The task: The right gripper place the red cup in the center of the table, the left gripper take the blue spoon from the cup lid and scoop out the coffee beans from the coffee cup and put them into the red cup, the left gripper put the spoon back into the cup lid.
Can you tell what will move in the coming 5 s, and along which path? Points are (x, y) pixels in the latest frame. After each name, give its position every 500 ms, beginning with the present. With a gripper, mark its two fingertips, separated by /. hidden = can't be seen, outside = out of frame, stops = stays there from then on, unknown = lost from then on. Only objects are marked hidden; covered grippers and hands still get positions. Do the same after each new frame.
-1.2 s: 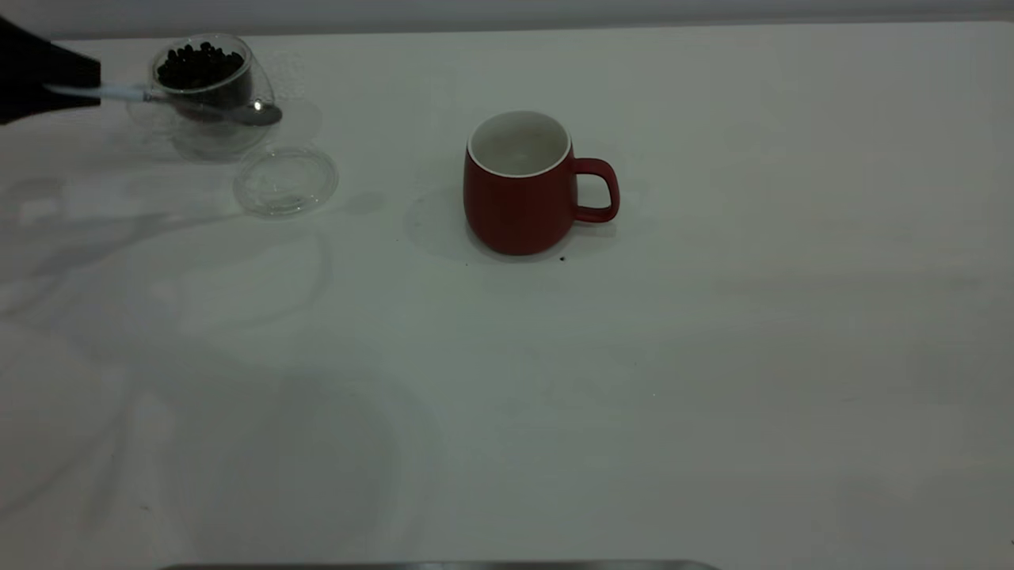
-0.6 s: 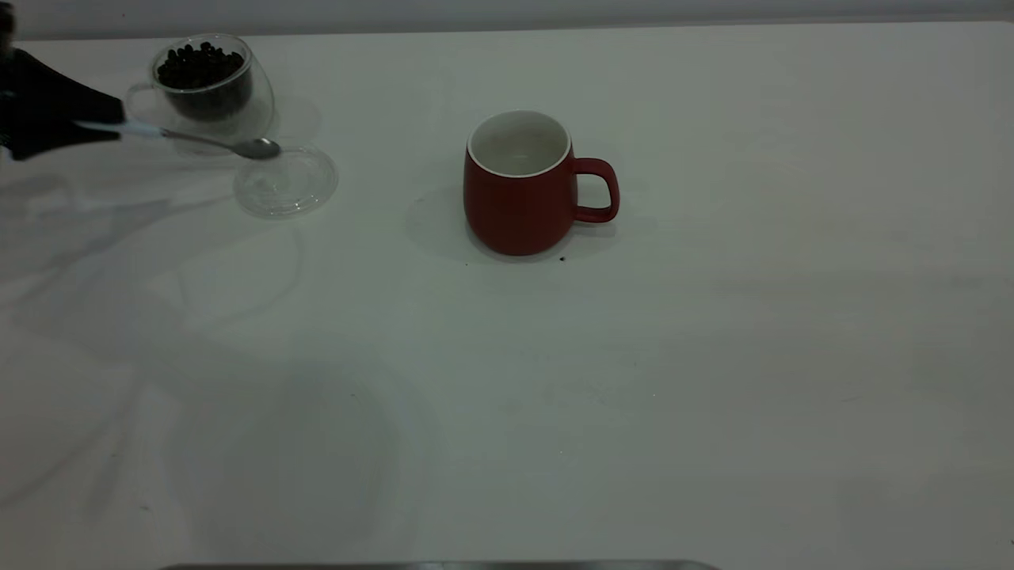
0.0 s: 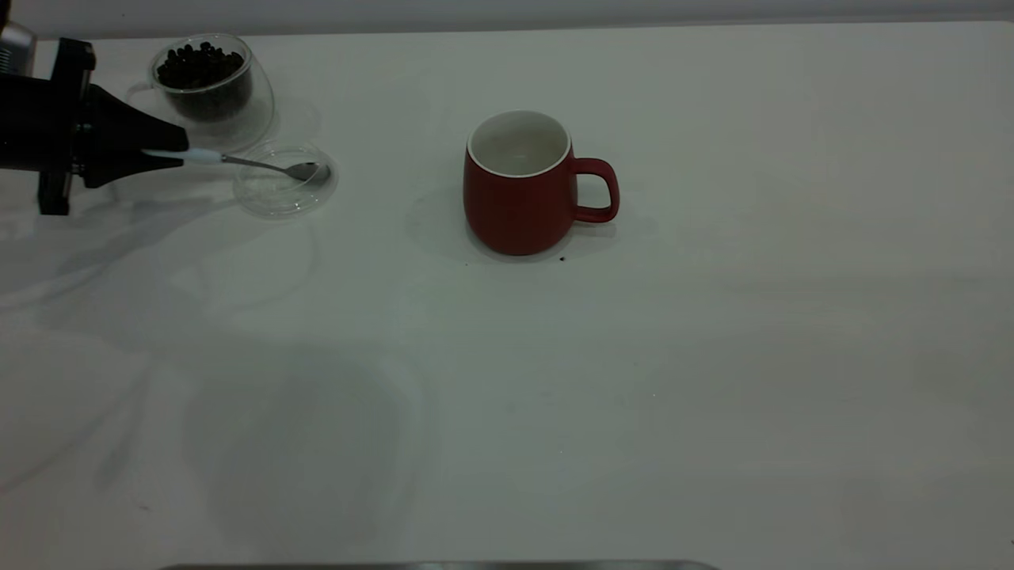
metal spoon with light blue handle: (233, 161) (246, 170) (247, 178) stops
robot's left gripper: (175, 153)/(178, 143) (193, 168)/(196, 156) (192, 186)/(205, 141) (168, 207)/(191, 162) (62, 121)/(100, 84) outside outside outside outside outside outside

